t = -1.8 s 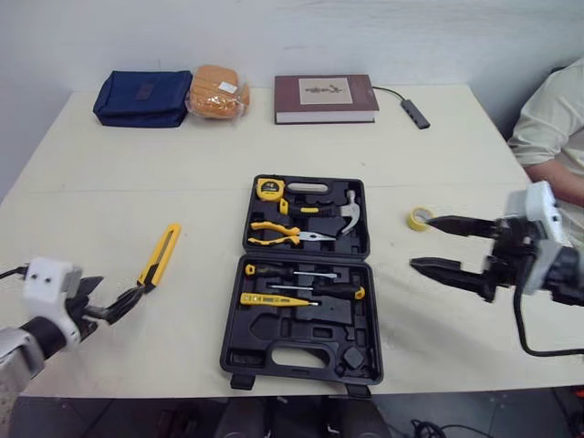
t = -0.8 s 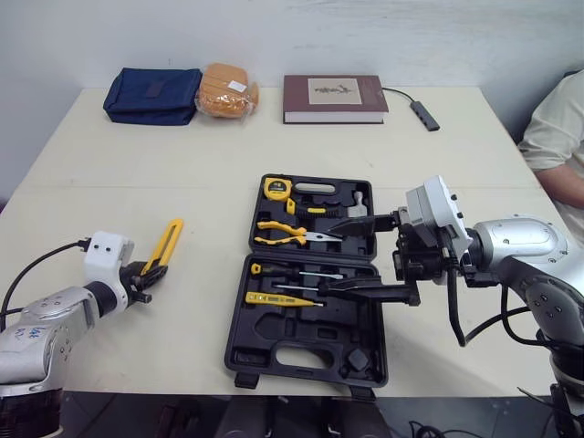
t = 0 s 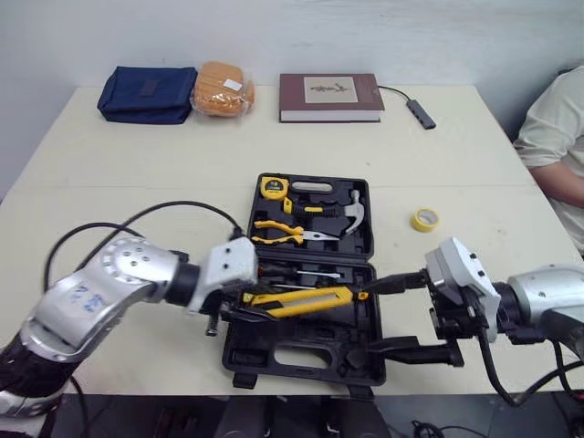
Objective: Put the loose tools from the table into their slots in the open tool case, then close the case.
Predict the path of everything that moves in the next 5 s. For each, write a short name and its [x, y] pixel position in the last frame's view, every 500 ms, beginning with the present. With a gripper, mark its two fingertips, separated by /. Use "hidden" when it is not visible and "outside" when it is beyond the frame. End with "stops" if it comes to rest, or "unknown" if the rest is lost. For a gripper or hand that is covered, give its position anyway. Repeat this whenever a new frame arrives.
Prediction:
yellow utility knife: [297, 303] [306, 332] [308, 329] [307, 328] [306, 328] [305, 328] stops
left gripper: [276, 296]/[278, 319] [278, 326]/[282, 343] [280, 324]/[284, 341] [287, 316]/[287, 338] [311, 308]/[309, 328] [304, 328]/[303, 334] [289, 322]/[290, 330] [216, 291]/[230, 305] [144, 261]/[169, 281] [154, 239]/[178, 269] [220, 223]/[233, 265]
right gripper: [360, 288]/[364, 348] [375, 306]/[375, 363] [379, 300]/[376, 357] [375, 296]/[373, 353] [373, 295]/[368, 351] [370, 293]/[366, 348] [383, 291]/[377, 344] [460, 284]/[440, 323] [538, 277]/[504, 302] [536, 261]/[505, 281] [483, 239]/[464, 259]

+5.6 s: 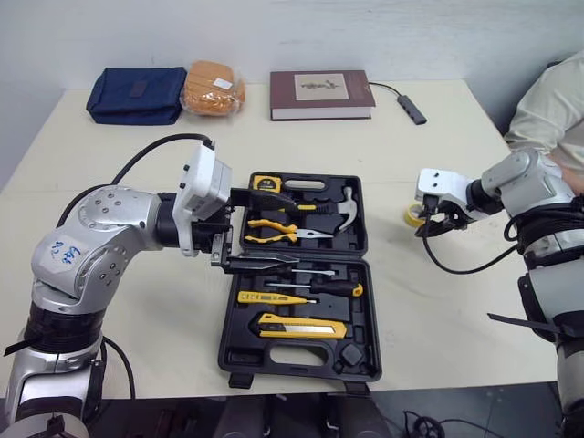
yellow tape roll: [417, 216] [410, 221] [381, 277] [356, 338] [354, 352] [353, 354] [354, 355] stops
left gripper: [298, 204]/[299, 261] [298, 215]/[297, 278] [299, 265]/[292, 328] [300, 305]/[288, 367] [301, 304]/[289, 366] [303, 301]/[290, 363] [304, 297]/[291, 360] [304, 294]/[291, 356] [270, 272]/[266, 315] [228, 248]/[232, 262] [237, 251]/[238, 256]
right gripper: [419, 213]/[415, 234] [409, 220]/[405, 233] [381, 279]/[375, 293] [358, 342]/[351, 358] [354, 345]/[356, 374] [344, 339]/[354, 377] [336, 353]/[335, 360] [343, 354]/[343, 360] [365, 318]/[365, 323] [389, 262]/[389, 266] [375, 255]/[374, 261]

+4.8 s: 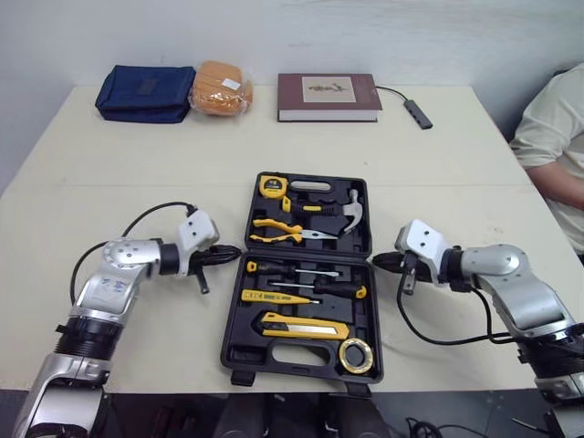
yellow utility knife: [303, 327] [305, 329] [308, 332] [308, 333] [308, 333] [308, 333] [308, 333] [306, 300] [304, 286] hidden hidden
yellow tape roll: [357, 356] [361, 356] [365, 356] [367, 356] [367, 356] [367, 356] [367, 356] [361, 319] [356, 304] hidden hidden
black plastic tool case: [305, 279] [307, 280] [310, 282] [311, 282] [311, 282] [311, 282] [311, 282] [309, 240] [307, 226] [306, 269] [306, 286]
left gripper: [241, 250]/[241, 254] [230, 253]/[233, 261] [220, 256]/[226, 267] [227, 250]/[231, 261] [246, 238]/[245, 246] [256, 233]/[252, 239] [256, 233]/[253, 241] [249, 203]/[246, 210] [230, 200]/[233, 209] [158, 245]/[177, 262] [162, 244]/[173, 254]
right gripper: [372, 258]/[372, 262] [379, 251]/[376, 260] [385, 243]/[380, 257] [376, 236]/[373, 250] [356, 230]/[358, 239] [353, 227]/[357, 235] [355, 229]/[358, 236] [359, 199]/[360, 206] [374, 203]/[373, 212] [423, 267]/[420, 294] [422, 334]/[421, 350]

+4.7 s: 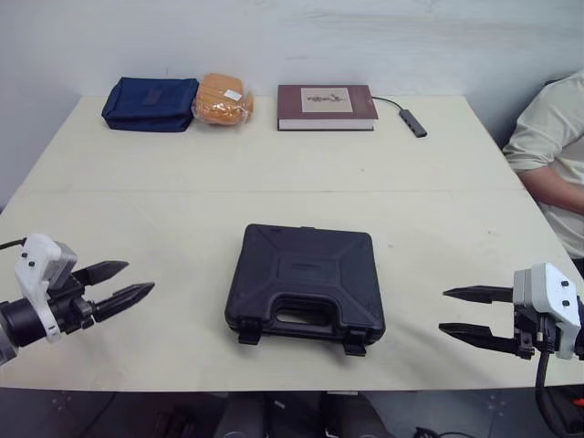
black plastic tool case: [306, 286] [306, 286] [306, 285] [310, 283] [315, 294] [320, 300] stops
left gripper: [129, 264]/[155, 284] [183, 231]/[185, 235] [242, 211]/[243, 215] [265, 224]/[266, 227] [262, 249]/[262, 253] [304, 224]/[304, 229] [375, 255]/[374, 260] [383, 265]/[382, 269] [384, 265]/[382, 269] [358, 278]/[356, 282] [333, 333]/[329, 337]
right gripper: [443, 293]/[439, 327] [409, 361]/[409, 366] [371, 365]/[371, 369] [362, 331]/[362, 335] [384, 300]/[385, 305] [409, 298]/[409, 302] [406, 290]/[406, 294] [397, 289]/[397, 293] [391, 283]/[391, 287] [402, 313]/[402, 316] [381, 363]/[381, 368]

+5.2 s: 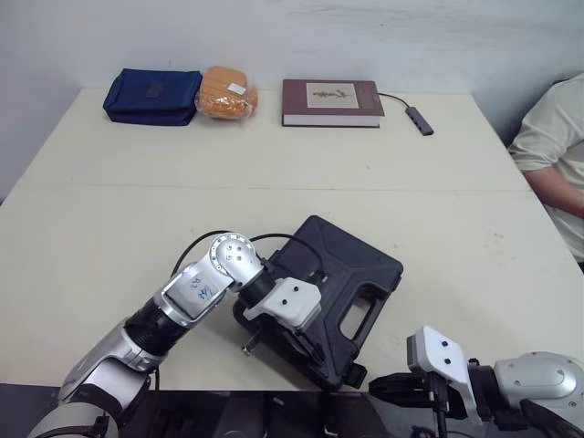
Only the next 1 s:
right gripper: [369, 385]/[369, 390] [360, 378]/[360, 383] [350, 372]/[350, 377]

